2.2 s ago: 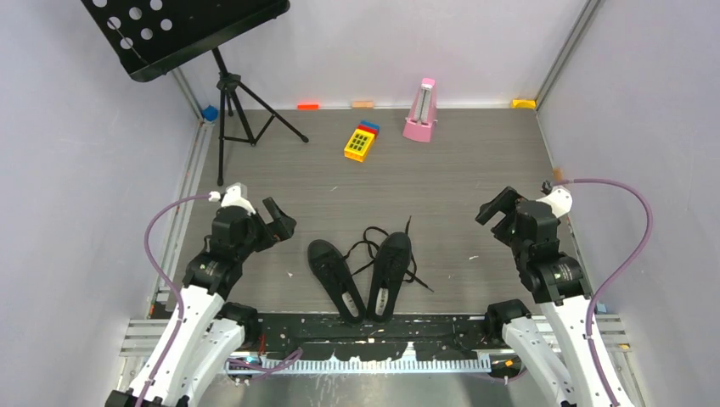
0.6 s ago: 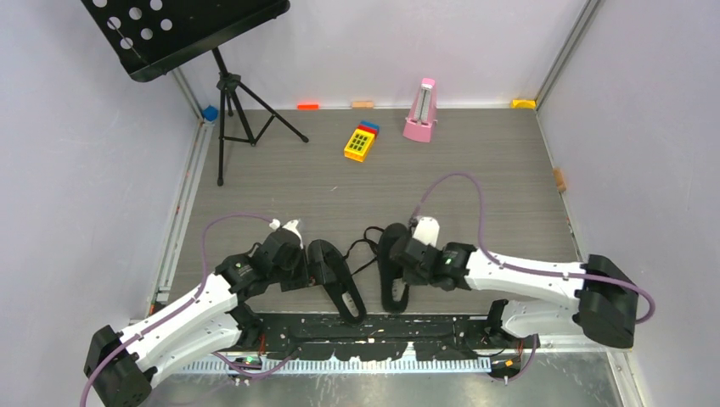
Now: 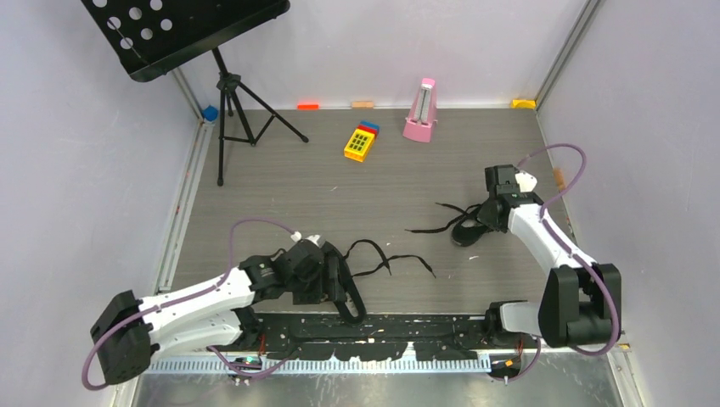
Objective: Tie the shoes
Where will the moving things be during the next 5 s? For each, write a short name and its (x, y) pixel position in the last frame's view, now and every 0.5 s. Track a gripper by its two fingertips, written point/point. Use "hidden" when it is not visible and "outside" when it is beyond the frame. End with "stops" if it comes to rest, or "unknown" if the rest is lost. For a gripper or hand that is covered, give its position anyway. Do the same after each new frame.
black lace-up shoe: (339, 280) (340, 264) (342, 238) (338, 220) (333, 203) (333, 191) (338, 210) (351, 233) stops
robot's left gripper: (319, 300)/(345, 297) (336, 281)/(337, 281) (332, 254)/(333, 255) (327, 235)/(328, 235) (319, 223)/(321, 223) (318, 212)/(319, 213) (325, 221)/(326, 221) (341, 248)/(346, 248) (330, 228)/(349, 232) (357, 214)/(370, 223) (369, 220)/(370, 220)
robot's right gripper: (487, 223)/(489, 223) (422, 221)/(447, 224) (388, 249)/(411, 243) (377, 235)/(400, 223) (364, 231)/(384, 213) (350, 233)/(360, 214) (370, 222)/(370, 222) (390, 232)/(390, 232) (384, 218)/(384, 218) (380, 219)/(380, 219) (377, 219)/(384, 217)

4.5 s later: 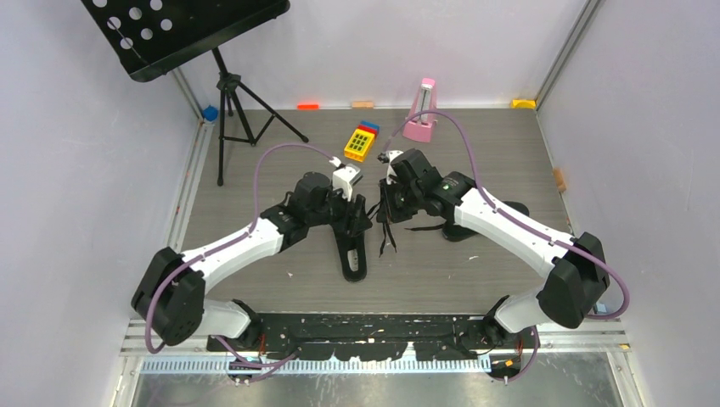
robot's left gripper: (358, 214)/(371, 223) (369, 220)/(369, 220) (363, 224)/(364, 225) (363, 226)/(364, 226) (363, 227)/(363, 228) (364, 225)/(365, 226) (364, 227)/(364, 227) (360, 232)/(360, 233) stops
robot's right gripper: (379, 219)/(379, 219) (376, 219)/(387, 216) (384, 227)/(395, 225) (376, 238)/(391, 234) (377, 231)/(378, 231) (384, 217)/(384, 217) (391, 203)/(393, 202) (383, 188)/(389, 186) (392, 232)/(411, 233) (393, 251)/(410, 248) (401, 247)/(401, 247)

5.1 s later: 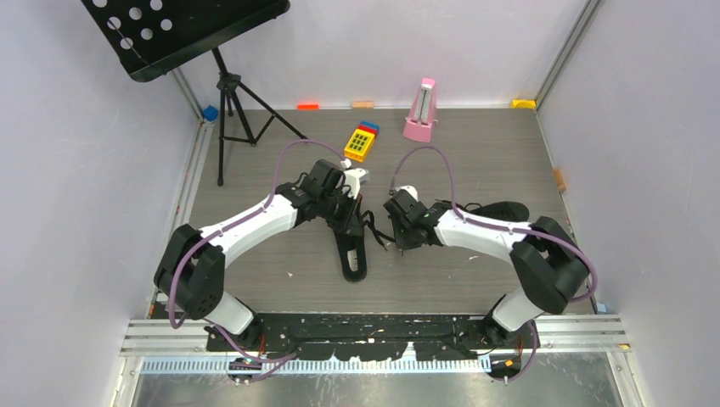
robot's left gripper: (361, 232)/(362, 232) (360, 230)/(360, 230) (356, 230)/(361, 232) (344, 223)/(355, 227) (334, 220)/(345, 220) (317, 215)/(330, 212) (317, 226)/(331, 223) (328, 226)/(339, 222) (323, 218)/(336, 217) (325, 219)/(336, 219) (330, 217)/(341, 217)
robot's right gripper: (402, 244)/(402, 244) (383, 189)/(383, 189) (379, 176)/(379, 176) (382, 171)/(382, 171) (370, 173)/(370, 173) (346, 171)/(346, 171) (299, 181)/(312, 181) (360, 185)/(378, 185) (371, 228)/(388, 221) (374, 231)/(387, 223) (382, 224)/(382, 224)

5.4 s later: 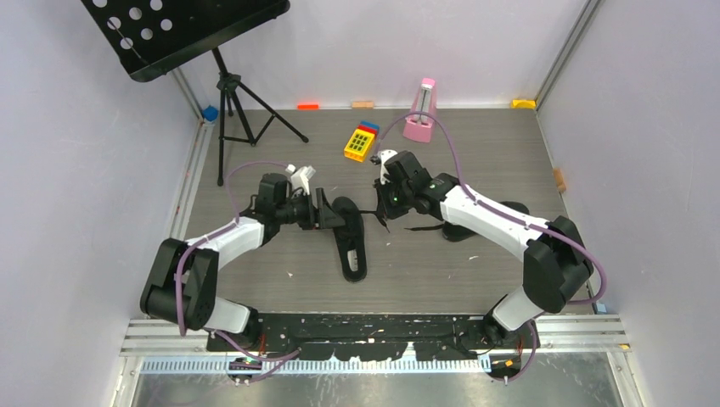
robot's left gripper: (333, 222)/(344, 221) (336, 212)/(346, 212) (334, 207)/(344, 207) (330, 207)/(341, 207) (329, 211)/(339, 211) (329, 210)/(339, 210) (331, 210)/(340, 211) (335, 207)/(345, 208) (338, 211)/(348, 212) (345, 221)/(351, 221) (343, 229)/(350, 230)
robot's right gripper: (379, 213)/(379, 213) (364, 188)/(364, 188) (376, 216)/(396, 209) (378, 235)/(397, 228) (372, 231)/(387, 225) (369, 224)/(375, 222) (372, 217)/(372, 217) (362, 207)/(362, 207) (360, 203)/(360, 203) (362, 207)/(362, 207) (363, 209)/(363, 209)

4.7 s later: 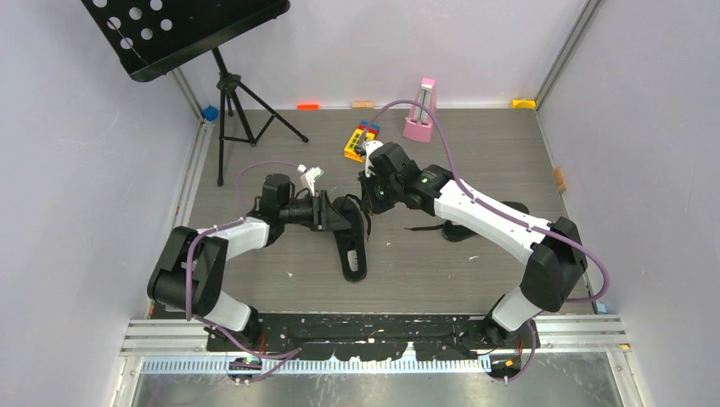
robot's left gripper: (346, 224)/(351, 225) (341, 229)/(351, 232) (341, 230)/(354, 239) (316, 220)/(335, 229) (319, 228)/(336, 236) (339, 231)/(346, 238) (344, 229)/(344, 230) (311, 232)/(330, 223) (309, 244)/(321, 221) (320, 240)/(327, 223) (321, 225)/(321, 224)

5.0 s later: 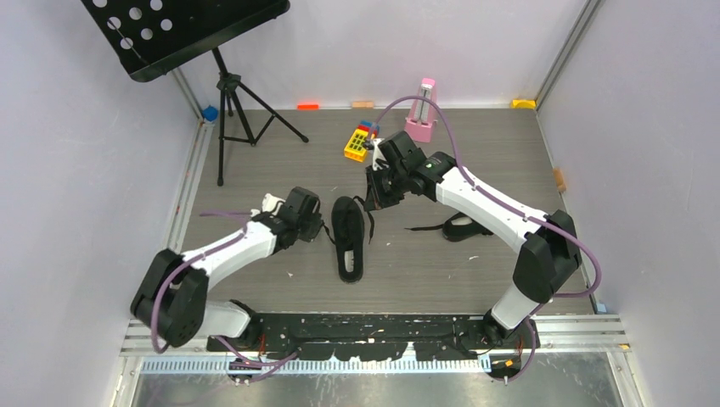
robot's left gripper: (321, 224)/(321, 223) (330, 222)/(330, 222) (331, 205)/(331, 205) (329, 201)/(329, 201) (332, 199)/(332, 198) (330, 196)/(330, 195) (335, 198)/(335, 197) (336, 197)/(336, 197) (333, 196)/(334, 196) (332, 198)/(332, 197) (329, 192)/(329, 191)
robot's right gripper: (366, 209)/(366, 209) (358, 209)/(358, 209) (354, 220)/(354, 220) (354, 225)/(354, 225) (350, 236)/(350, 236) (344, 237)/(344, 237) (339, 233)/(339, 233) (345, 228)/(345, 228) (338, 227)/(339, 227) (323, 229)/(323, 229) (319, 207)/(320, 207)

